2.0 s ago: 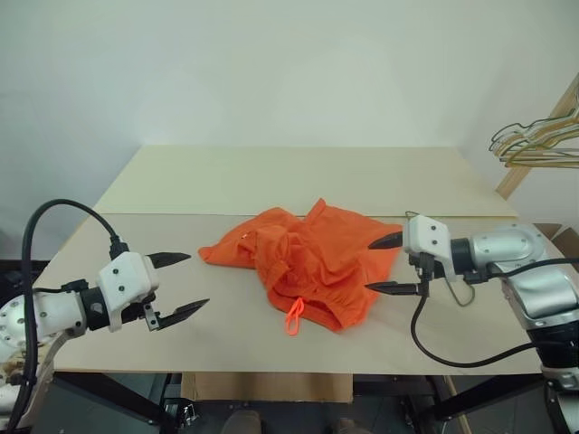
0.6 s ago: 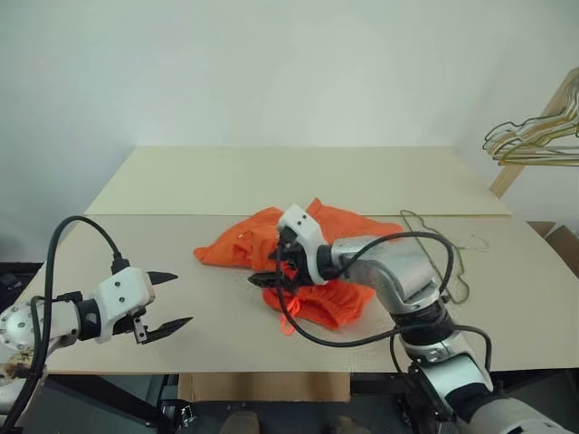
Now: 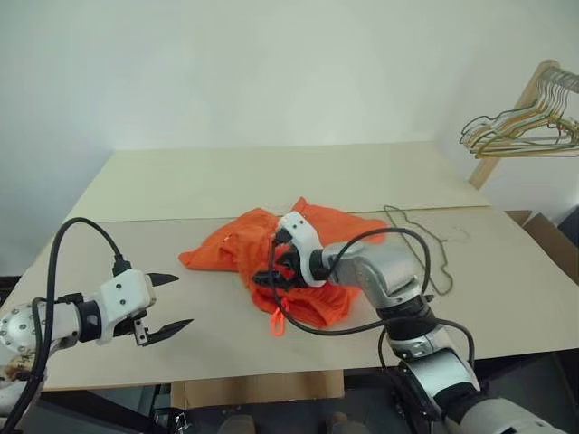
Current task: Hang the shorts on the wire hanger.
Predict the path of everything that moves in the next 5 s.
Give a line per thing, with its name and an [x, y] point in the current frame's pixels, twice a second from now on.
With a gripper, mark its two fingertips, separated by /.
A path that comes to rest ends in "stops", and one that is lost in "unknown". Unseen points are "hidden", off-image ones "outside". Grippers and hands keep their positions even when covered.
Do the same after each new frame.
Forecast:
orange shorts: [291, 260] [293, 261] [301, 275] [308, 274] [309, 274] [308, 273] [297, 284] [309, 213] [280, 119] [276, 254] [280, 264]
green wire hanger: [426, 247] [428, 248] [424, 247] [423, 247] [423, 247] [420, 248] [416, 244] [419, 241] [422, 240] [408, 240] [406, 239]
left gripper: [179, 278]/[194, 319] [179, 279]/[194, 320] [184, 287]/[194, 328] [203, 304]/[204, 346] [210, 279]/[209, 314] [210, 288]/[210, 297] [184, 316]/[184, 321] [228, 188]/[228, 192] [176, 88]/[179, 99] [214, 288]/[214, 293] [223, 322]/[223, 326]
right gripper: [275, 260]/[252, 278] [266, 269]/[260, 275] [334, 306]/[331, 310] [358, 305]/[356, 308] [352, 308]/[350, 311] [349, 306]/[347, 308] [354, 323]/[352, 326] [371, 154]/[369, 158] [380, 52]/[377, 57] [350, 259]/[349, 262] [361, 278]/[360, 280]

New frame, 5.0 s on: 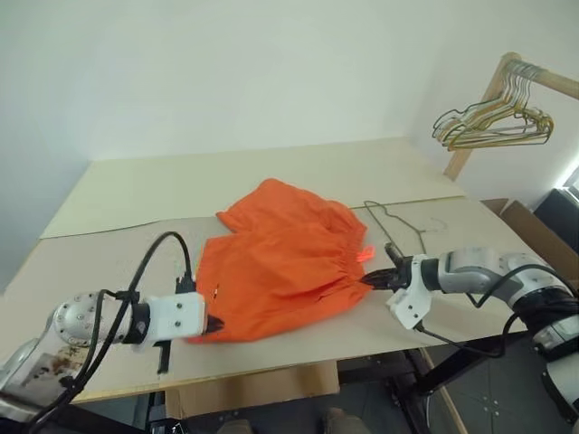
green wire hanger: [406, 239] [406, 239] [404, 239] [407, 237] [400, 236] [400, 236] [400, 231] [356, 181] [285, 165] [289, 155] [269, 165]
left gripper: [223, 322]/[223, 326] [209, 311]/[209, 315] [207, 297]/[207, 300] [228, 286]/[228, 289] [237, 291]/[237, 294] [237, 296]/[237, 298] [248, 272]/[248, 275] [264, 200]/[266, 203] [262, 174]/[265, 176] [259, 182]/[274, 185] [262, 161]/[264, 165]
right gripper: [361, 278]/[360, 280] [373, 284]/[388, 301] [389, 258]/[400, 287] [394, 221]/[377, 236] [394, 240]/[375, 255] [392, 248]/[388, 252] [395, 247]/[393, 250] [356, 222]/[353, 225] [299, 217]/[296, 220] [301, 208]/[299, 211] [289, 220]/[287, 222]

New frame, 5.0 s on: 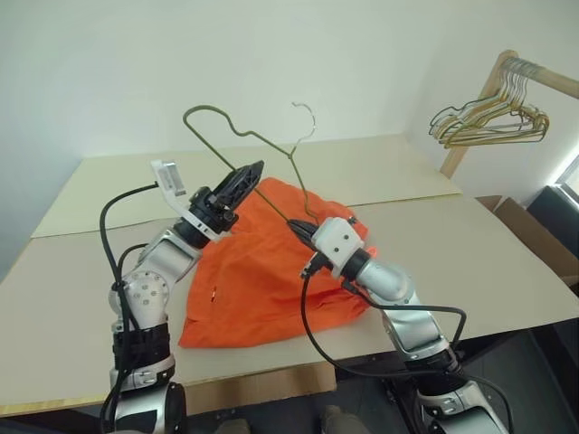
green wire hanger: [269, 165] [273, 165] [260, 163] [251, 145] [260, 151] [265, 162] [279, 171] [362, 184] [441, 298] [426, 301] [413, 297]
left gripper: [262, 161]/[264, 165] [260, 170]/[261, 173] [248, 165]/[250, 168] [232, 155]/[234, 160] [240, 162]/[242, 167] [245, 170]/[247, 175] [245, 185]/[249, 195] [250, 239]/[264, 273] [270, 265]/[275, 307] [267, 269]/[270, 312] [268, 277]/[271, 320]
right gripper: [289, 220]/[287, 222] [294, 216]/[291, 219] [318, 211]/[293, 242] [330, 236]/[330, 260] [315, 239]/[321, 265] [305, 244]/[308, 266] [315, 255]/[314, 260] [370, 258]/[370, 261] [465, 358]/[465, 363] [455, 359]/[455, 363] [447, 353]/[447, 358]

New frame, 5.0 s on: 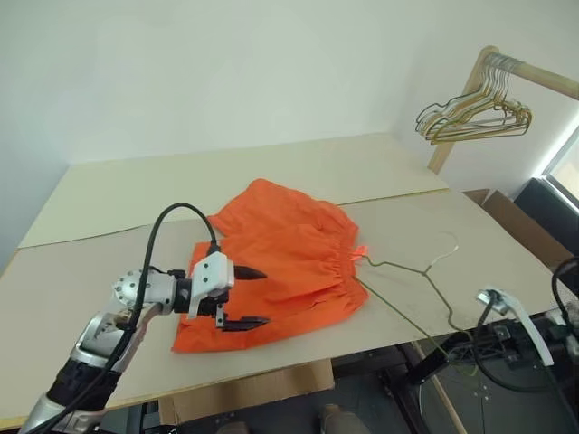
orange shorts: [271, 269] [272, 260] [271, 260] [273, 256] [268, 262] [266, 262] [266, 262] [267, 261] [265, 259] [262, 256] [259, 259]
green wire hanger: [413, 297] [398, 276] [384, 285] [386, 270] [380, 289] [400, 271] [386, 261] [365, 251] [347, 240] [332, 233] [316, 230]
left gripper: [268, 277]/[271, 320] [265, 280]/[270, 323] [267, 282]/[271, 325] [270, 286]/[274, 329] [271, 289]/[275, 333] [273, 290]/[276, 334] [273, 291]/[276, 334] [272, 292]/[276, 335] [273, 266]/[278, 311] [273, 223]/[280, 270] [263, 158]/[273, 208]
right gripper: [447, 353]/[447, 358] [418, 324]/[418, 328] [412, 335]/[412, 340] [406, 315]/[406, 319] [419, 343]/[420, 347] [430, 321]/[430, 325] [409, 309]/[409, 313] [382, 296]/[382, 300] [365, 281]/[365, 284] [355, 270]/[355, 273] [345, 261]/[345, 265]

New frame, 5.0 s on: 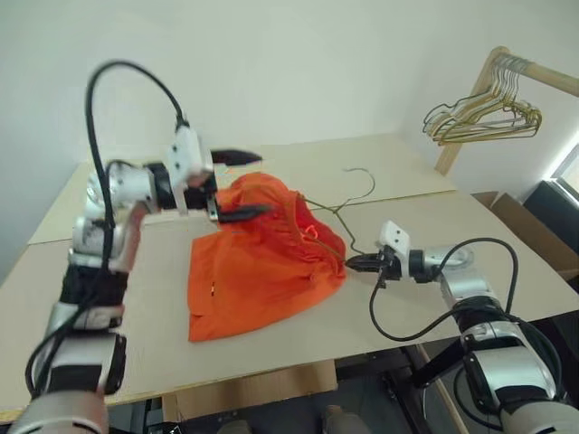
orange shorts: [259, 259] [246, 270] [246, 272] [246, 272] [247, 271] [249, 265] [248, 258] [248, 258] [256, 255] [266, 253] [267, 255]
green wire hanger: [316, 230] [289, 249] [286, 250] [286, 249] [286, 240] [283, 203] [289, 186] [289, 186] [284, 187] [278, 186] [271, 184]
left gripper: [263, 158]/[273, 208] [246, 199]/[235, 239] [260, 220]/[245, 256] [258, 227]/[254, 247] [249, 228]/[252, 236] [239, 199]/[242, 205] [242, 184]/[245, 190] [242, 183]/[245, 189] [237, 183]/[240, 189] [233, 179]/[235, 189] [215, 165]/[220, 181]
right gripper: [345, 261]/[345, 265] [329, 269]/[329, 273] [329, 272]/[329, 276] [331, 271]/[331, 274] [340, 259]/[337, 268] [376, 236]/[360, 263] [346, 238]/[328, 259] [331, 244]/[312, 264] [337, 243]/[328, 253] [347, 239]/[346, 242] [350, 258]/[350, 261]

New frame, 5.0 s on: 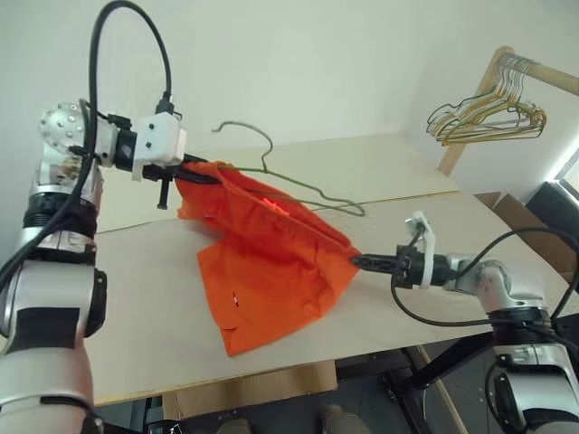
orange shorts: [267, 255] [268, 258] [271, 261] [273, 263] [278, 262] [286, 261] [292, 259] [299, 257] [301, 259] stops
green wire hanger: [271, 184] [266, 193] [264, 202] [262, 211] [268, 215] [274, 214] [281, 210] [287, 207] [294, 210] [299, 204] [315, 205]
left gripper: [215, 165]/[220, 181] [212, 174]/[215, 189] [211, 183]/[212, 196] [211, 192]/[210, 203] [222, 197]/[222, 208] [228, 198]/[229, 209] [234, 197]/[237, 209] [240, 196]/[245, 208] [245, 196]/[250, 209] [252, 179]/[248, 203] [248, 146]/[252, 188]
right gripper: [350, 258]/[350, 261] [348, 250]/[347, 253] [343, 238]/[343, 242] [339, 227]/[338, 231] [335, 224]/[334, 229] [338, 217]/[337, 225] [338, 208]/[338, 225] [338, 200]/[339, 224] [338, 213]/[337, 224] [341, 214]/[339, 221] [353, 225]/[352, 231]

